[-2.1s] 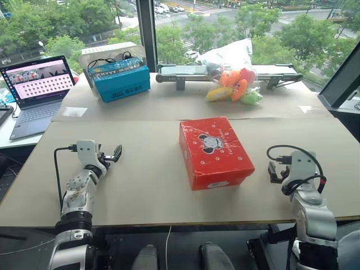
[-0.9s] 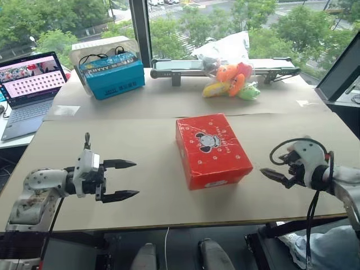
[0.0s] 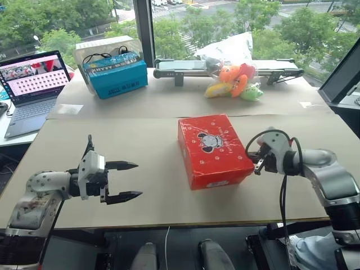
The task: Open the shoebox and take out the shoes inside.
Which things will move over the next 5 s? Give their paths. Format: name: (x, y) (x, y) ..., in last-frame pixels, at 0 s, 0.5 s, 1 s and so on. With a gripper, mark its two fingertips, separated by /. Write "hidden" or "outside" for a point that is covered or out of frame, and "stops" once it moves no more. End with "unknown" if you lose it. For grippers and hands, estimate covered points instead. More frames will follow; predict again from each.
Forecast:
red shoebox with hinged lid: (214, 152) (208, 147) (201, 141) (187, 144) (184, 154) (184, 154) (184, 154) (184, 154) (187, 155) stops
left gripper: (139, 165)/(143, 192) (135, 162)/(140, 188) (115, 150)/(122, 175) (102, 145)/(109, 169) (101, 144)/(106, 168) (121, 152)/(127, 176) (135, 151)/(140, 175) (138, 151)/(144, 175) stops
right gripper: (240, 156)/(239, 157) (228, 141)/(227, 143) (205, 122)/(204, 124) (164, 129)/(163, 130) (176, 128)/(175, 129) (202, 139)/(201, 142) (204, 151)/(200, 155) (205, 156)/(200, 161) (204, 156)/(198, 159) (207, 153)/(203, 155) (211, 149)/(209, 151)

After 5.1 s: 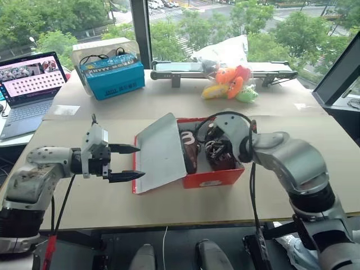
small brown shoe: (219, 149) (221, 132) (229, 115) (253, 112) (256, 133) (260, 138) stops
small brown shoe: (189, 150) (189, 150) (189, 150) (189, 150) (189, 150) (189, 150) (189, 150) (188, 150) (185, 150) (181, 150) (182, 149)
right gripper: (211, 148)/(210, 151) (221, 125)/(220, 127) (235, 101)/(235, 104) (258, 101)/(258, 104) (260, 126)/(261, 130) (263, 125)/(263, 129) (241, 119)/(237, 124) (199, 119)/(192, 127) (189, 130)/(184, 134) (179, 139)/(177, 141) (185, 136)/(183, 139)

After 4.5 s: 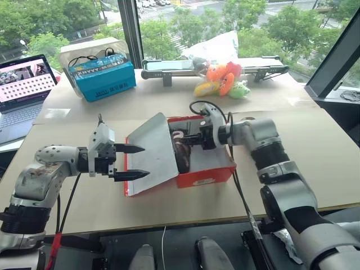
red shoebox with hinged lid: (181, 154) (181, 154) (181, 154) (181, 154) (177, 154) (177, 152) (182, 149) (187, 146) stops
small brown shoe: (181, 150) (182, 149) (182, 149) (183, 148) (180, 149) (182, 145) (188, 136) (195, 127) (235, 109) (301, 106) (294, 116)
right gripper: (179, 139)/(177, 141) (185, 136)/(183, 139) (186, 139)/(183, 142) (183, 148)/(177, 153) (177, 151)/(172, 157) (177, 145)/(173, 151) (182, 134)/(178, 140) (186, 123)/(183, 129) (224, 107)/(220, 113) (290, 106)/(285, 111) (285, 115)/(281, 122)

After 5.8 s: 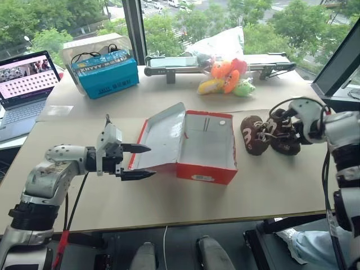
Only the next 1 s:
left gripper: (151, 149)/(156, 172) (119, 145)/(123, 152) (98, 144)/(101, 142)
right gripper: (277, 129)/(274, 138) (272, 140)/(269, 142) (267, 152)/(265, 150)

